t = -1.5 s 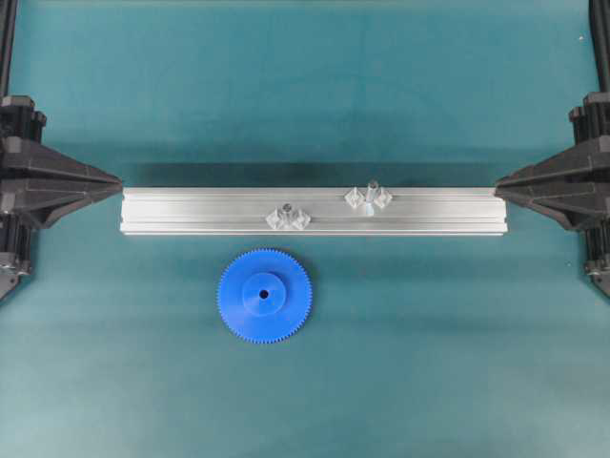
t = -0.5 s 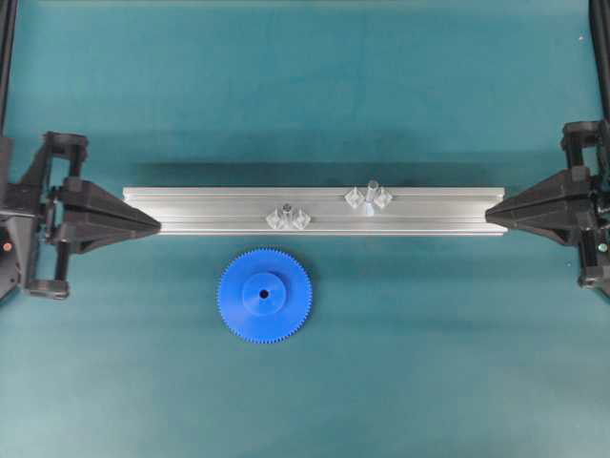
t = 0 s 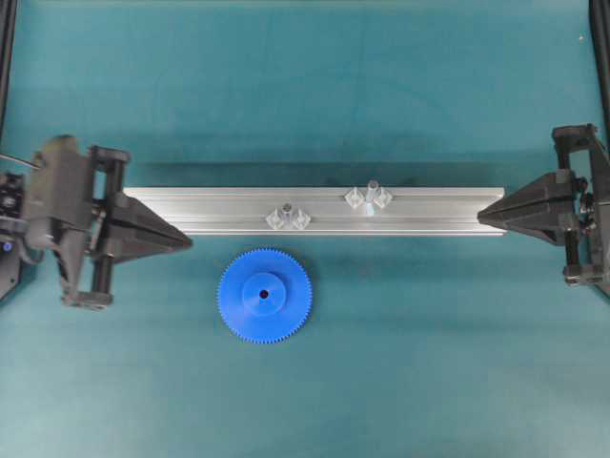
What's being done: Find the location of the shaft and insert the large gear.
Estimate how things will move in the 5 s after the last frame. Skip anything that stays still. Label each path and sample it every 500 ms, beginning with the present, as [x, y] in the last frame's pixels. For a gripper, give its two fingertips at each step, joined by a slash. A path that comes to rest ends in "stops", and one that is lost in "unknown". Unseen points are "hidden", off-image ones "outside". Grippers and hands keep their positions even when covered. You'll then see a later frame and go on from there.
robot's left gripper: [184, 244]/[183, 247] [224, 271]/[224, 273] [238, 277]/[238, 279] [256, 283]/[255, 285] [262, 290]/[262, 292] [267, 294]/[267, 296] [271, 294]/[270, 296] [266, 294]/[266, 296] [272, 294]/[272, 298] [275, 270]/[270, 324] [279, 267]/[273, 328]

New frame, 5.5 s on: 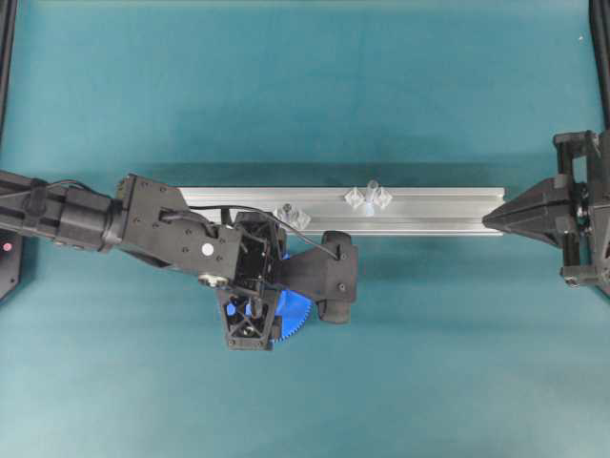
large blue gear: [264, 296] [264, 296] [264, 296] [264, 296] [264, 296] [264, 296] [265, 296] [277, 294] [284, 288] [299, 268] [325, 240]
robot's left gripper: [280, 267]/[274, 327] [278, 267]/[273, 327] [278, 269]/[274, 328] [277, 269]/[273, 328] [277, 275]/[273, 322] [277, 275]/[274, 322] [278, 275]/[274, 322] [292, 272]/[287, 321] [298, 265]/[289, 316] [317, 237]/[308, 290] [337, 210]/[328, 264]
robot's right gripper: [486, 217]/[486, 216] [486, 217]/[486, 216] [486, 217]/[486, 217] [486, 217]/[486, 216] [487, 218]/[487, 217] [489, 218]/[489, 217] [493, 218]/[492, 217] [493, 218]/[493, 218] [494, 218]/[494, 217] [498, 217]/[498, 217] [499, 217]/[499, 216]

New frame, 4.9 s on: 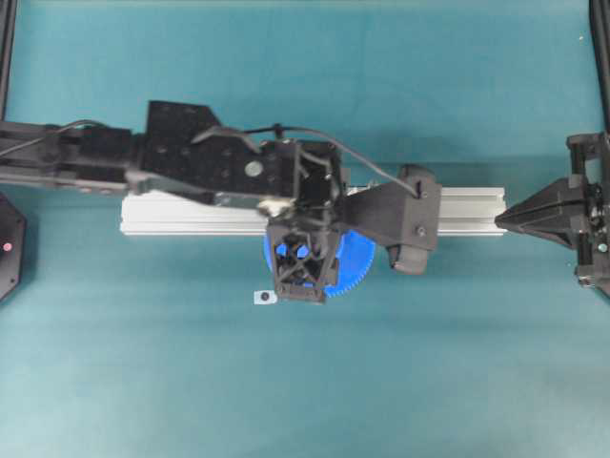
large blue gear: [319, 242] [352, 223] [373, 195] [379, 187] [376, 186] [373, 187] [373, 182] [372, 182] [371, 186] [370, 192] [370, 193]
robot's left gripper: [333, 211]/[325, 265] [373, 181]/[365, 236] [390, 163]/[385, 217] [394, 158]/[388, 209] [391, 159]/[387, 209] [388, 161]/[384, 210] [380, 149]/[377, 197] [379, 149]/[376, 197] [380, 144]/[376, 200] [389, 139]/[384, 199] [389, 142]/[383, 202]
robot's right gripper: [499, 217]/[499, 216] [500, 217]/[500, 216] [502, 213]/[502, 212] [508, 213]/[508, 212] stops

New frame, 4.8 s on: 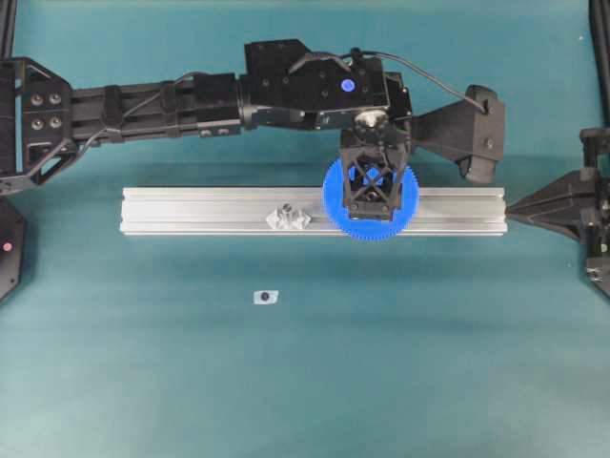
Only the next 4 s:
robot's left gripper: [389, 141]/[383, 202] [388, 142]/[383, 203] [390, 150]/[383, 211] [391, 154]/[385, 216] [398, 149]/[392, 213] [401, 148]/[395, 213] [398, 149]/[392, 213] [394, 149]/[389, 213] [392, 150]/[386, 214]

